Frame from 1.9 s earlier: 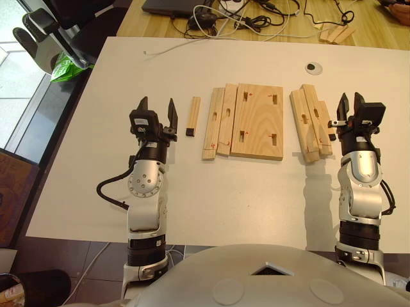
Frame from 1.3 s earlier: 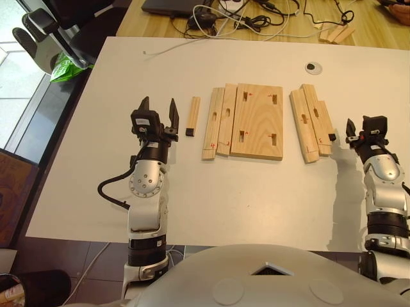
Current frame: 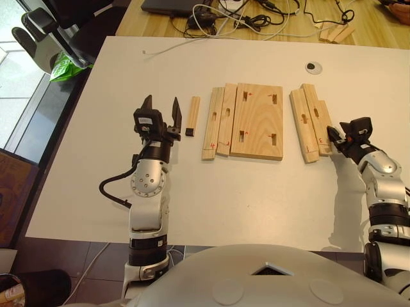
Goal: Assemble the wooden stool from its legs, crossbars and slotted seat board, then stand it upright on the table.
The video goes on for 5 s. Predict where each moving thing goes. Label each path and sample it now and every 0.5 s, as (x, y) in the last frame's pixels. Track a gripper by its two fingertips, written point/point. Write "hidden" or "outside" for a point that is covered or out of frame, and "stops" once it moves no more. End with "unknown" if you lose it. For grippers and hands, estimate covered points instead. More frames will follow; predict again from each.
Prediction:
short wooden crossbar with black tip: (327, 120) (326, 120) (325, 121) (324, 122) (332, 122) (327, 122) (325, 122) (336, 88) (258, 48) (244, 50) (239, 81)
wooden leg marked 1: (305, 125) (298, 125) (294, 125) (294, 125) (294, 125) (291, 124) stops
wooden leg marked 3: (316, 120) (312, 120) (309, 120) (308, 120) (308, 120) (306, 119) stops
left gripper: (151, 95)/(176, 97) (152, 95)/(177, 97) (152, 97)/(177, 98) (151, 97)/(176, 98) (150, 95)/(175, 96) (150, 94)/(175, 95) (149, 93)/(175, 94) (170, 97)/(184, 88) (258, 54)/(266, 47) (248, 69)/(256, 63) (240, 54)/(247, 47)
right gripper: (328, 126)/(341, 123) (330, 124)/(342, 120) (327, 123)/(342, 119) (318, 126)/(337, 122) (324, 130)/(344, 128) (319, 133)/(337, 132) (320, 134)/(328, 134) (333, 106)/(343, 104) (268, 82)/(277, 74) (257, 88)/(267, 79) (252, 111)/(262, 100)

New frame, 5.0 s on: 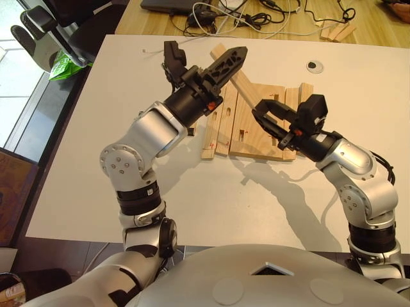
short wooden crossbar with black tip: (239, 81) (236, 70) (236, 65) (207, 78) (203, 83) (204, 86) (202, 95) (204, 90) (195, 101) (186, 112) (175, 72)
wooden leg marked 4: (213, 123) (213, 123) (213, 123) (213, 123) (213, 123) (213, 123) (213, 123) (213, 123) (201, 129) (190, 135) (183, 100)
left gripper: (240, 54)/(247, 47) (239, 57)/(244, 53) (238, 53)/(242, 49) (204, 71)/(213, 68) (198, 79)/(208, 76) (197, 79)/(207, 77) (196, 88)/(205, 86) (197, 83)/(207, 81) (189, 94)/(199, 92) (181, 105)/(190, 104) (164, 61)/(177, 60)
right gripper: (252, 111)/(262, 100) (251, 104)/(261, 93) (252, 103)/(266, 88) (269, 99)/(285, 88) (272, 97)/(288, 87) (271, 97)/(287, 86) (271, 96)/(288, 86) (270, 95)/(286, 84) (272, 92)/(289, 81) (274, 90)/(291, 78) (275, 88)/(293, 77)

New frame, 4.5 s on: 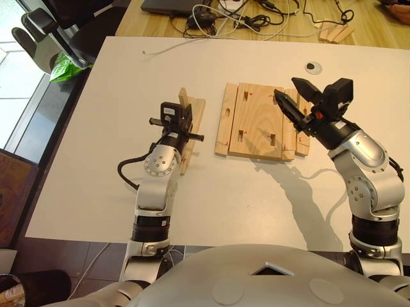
short wooden crossbar with black tip: (186, 112) (175, 72) (163, 32) (156, 20) (153, 27) (213, 47) (230, 45) (242, 40) (247, 38) (247, 38) (245, 31)
wooden leg marked 4: (190, 135) (183, 100) (176, 65) (173, 54) (174, 58) (220, 78) (236, 77) (248, 72) (252, 73) (252, 73) (254, 66)
left gripper: (181, 105)/(190, 104) (164, 61)/(177, 60) (148, 17)/(164, 17) (142, 6)/(159, 5) (143, 16)/(160, 14) (207, 39)/(224, 38) (224, 38)/(243, 37) (236, 32)/(256, 33) (241, 33)/(261, 34) (241, 33)/(262, 33) (235, 26)/(264, 29)
right gripper: (274, 90)/(291, 78) (275, 88)/(293, 77) (276, 87)/(294, 75) (274, 83)/(291, 73) (269, 78)/(285, 71) (264, 48)/(272, 57) (267, 41)/(272, 53) (259, 47)/(265, 64) (259, 46)/(265, 65) (260, 45)/(265, 61) (263, 36)/(266, 49)

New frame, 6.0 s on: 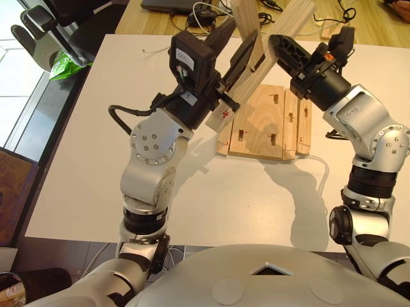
short wooden crossbar with black tip: (249, 31) (262, 41) (276, 52) (290, 63) (282, 74) (277, 42) (277, 93) (280, 105) (283, 112) (287, 98) (286, 98)
wooden leg marked 4: (261, 64) (280, 68) (299, 72) (317, 75) (315, 79) (312, 49) (314, 88) (318, 99) (322, 106) (324, 98) (322, 100)
left gripper: (234, 19)/(258, 30) (203, 12)/(232, 22) (172, 6)/(207, 14) (141, 0)/(182, 6) (134, 0)/(174, 2) (154, 13)/(188, 15) (151, 33)/(181, 36) (119, 22)/(151, 20) (92, 11)/(125, 3) (98, 11)/(133, 3) (95, 16)/(130, 7)
right gripper: (270, 36)/(273, 48) (287, 42)/(291, 52) (305, 49)/(309, 56) (322, 56)/(327, 60) (317, 62)/(326, 65) (313, 32)/(324, 36) (313, 74)/(327, 76) (317, 90)/(332, 92) (321, 100)/(335, 103) (324, 90)/(337, 94) (322, 93)/(333, 97)

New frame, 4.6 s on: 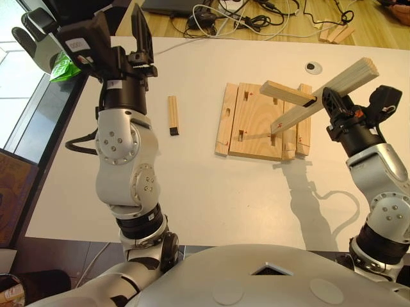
short wooden crossbar with black tip: (288, 94) (285, 99) (281, 108) (277, 116) (277, 118) (285, 107) (283, 106) (302, 105) (295, 93) (299, 95) (301, 96)
wooden leg marked 4: (324, 97) (321, 101) (317, 107) (312, 113) (314, 110) (323, 97) (317, 104) (340, 90) (331, 79) (335, 84) (337, 88)
slotted wooden seat board: (258, 122) (255, 122) (254, 122) (253, 123) (255, 119) (257, 112) (254, 111) (286, 104) (283, 104) stops
wooden leg marked 1: (290, 124) (290, 124) (290, 124) (290, 125) (291, 125) (292, 125) (292, 125) (322, 118) stops
wooden leg marked 3: (304, 120) (304, 120) (304, 120) (304, 120) (304, 120) (306, 120) (306, 120) (334, 114) stops
left gripper: (101, 12)/(136, 3) (94, 17)/(128, 8) (93, 20)/(127, 10) (93, 24)/(126, 13) (92, 25)/(124, 14) (98, 29)/(130, 18) (115, 40)/(145, 31) (108, 40)/(138, 30) (110, 35)/(140, 23) (107, 35)/(137, 23) (105, 34)/(136, 22)
right gripper: (325, 88)/(337, 91) (322, 94)/(332, 98) (317, 100)/(326, 104) (312, 107)/(321, 110) (312, 104)/(322, 106) (320, 93)/(332, 91) (318, 99)/(328, 101) (336, 90)/(349, 88) (327, 75)/(339, 73) (332, 81)/(344, 80) (334, 85)/(347, 84)

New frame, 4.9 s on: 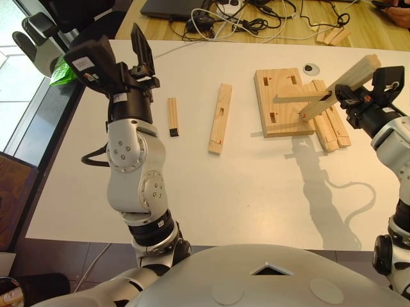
short wooden crossbar with black tip: (302, 97) (294, 94) (291, 91) stops
wooden leg marked 4: (339, 88) (330, 85) stops
slotted wooden seat board: (284, 102) (277, 101) stops
wooden leg marked 1: (319, 118) (319, 118) (319, 116) (320, 116) (320, 116) (315, 116) (315, 116) (315, 116) (311, 116) stops
wooden leg marked 3: (331, 113) (331, 113) (331, 112) (333, 111) (333, 112) (330, 113) (330, 113) (331, 113) (328, 112) (350, 80) hidden
left gripper: (104, 35)/(135, 23) (109, 29)/(139, 18) (111, 24)/(143, 14) (113, 45)/(141, 37) (119, 43)/(146, 36) (133, 39)/(159, 34) (138, 37)/(165, 32) (142, 39)/(169, 34) (142, 39)/(168, 33) (135, 34)/(160, 25) (147, 5)/(165, 0)
right gripper: (336, 86)/(348, 85) (327, 83)/(340, 82) (303, 114)/(318, 112) (354, 88)/(370, 85) (352, 102)/(368, 98) (342, 129)/(355, 126) (333, 116)/(350, 118) (327, 118)/(344, 122) (323, 125)/(340, 124) (343, 102)/(361, 100) outside

